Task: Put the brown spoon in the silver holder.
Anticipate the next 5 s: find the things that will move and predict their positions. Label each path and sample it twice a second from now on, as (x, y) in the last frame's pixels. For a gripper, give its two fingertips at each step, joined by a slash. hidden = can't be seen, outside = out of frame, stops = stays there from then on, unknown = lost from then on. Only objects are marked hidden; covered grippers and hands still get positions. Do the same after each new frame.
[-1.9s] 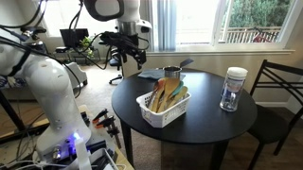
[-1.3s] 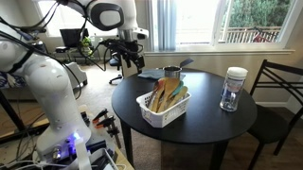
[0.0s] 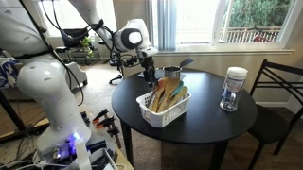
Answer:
brown wooden spoon: (153, 94) (154, 95) (154, 95) (155, 94) (154, 94) (153, 94) (153, 94) (151, 94) (150, 93) (149, 92) (146, 81)
gripper: (151, 87)/(154, 81) (151, 88)/(158, 82) (150, 88)/(158, 82) (151, 88)/(161, 82) (150, 86)/(160, 81) (149, 87)/(160, 82) (147, 88)/(158, 84) (148, 89)/(157, 87) (150, 87)/(153, 87) (150, 86)/(151, 86) (146, 72)/(147, 71)

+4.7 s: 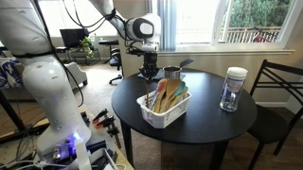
brown wooden spoon: (148, 91) (146, 77) (155, 65) (165, 58) (170, 53) (169, 49) (167, 46) (168, 49) (170, 57) (172, 64) (173, 66)
gripper: (148, 84)/(150, 84) (146, 65)/(147, 65) (153, 54)/(154, 53) (163, 51)/(164, 50) (166, 40)/(167, 39) (169, 39)/(170, 38) (164, 38)/(164, 37) (160, 39)/(160, 38) (167, 50)/(167, 49) (172, 57)/(172, 57) (174, 61)/(175, 60)

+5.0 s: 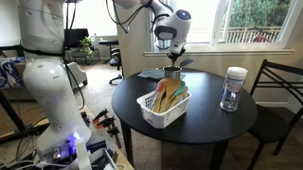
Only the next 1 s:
gripper: (174, 61)/(175, 60) (172, 62)/(178, 60) (170, 62)/(182, 60)

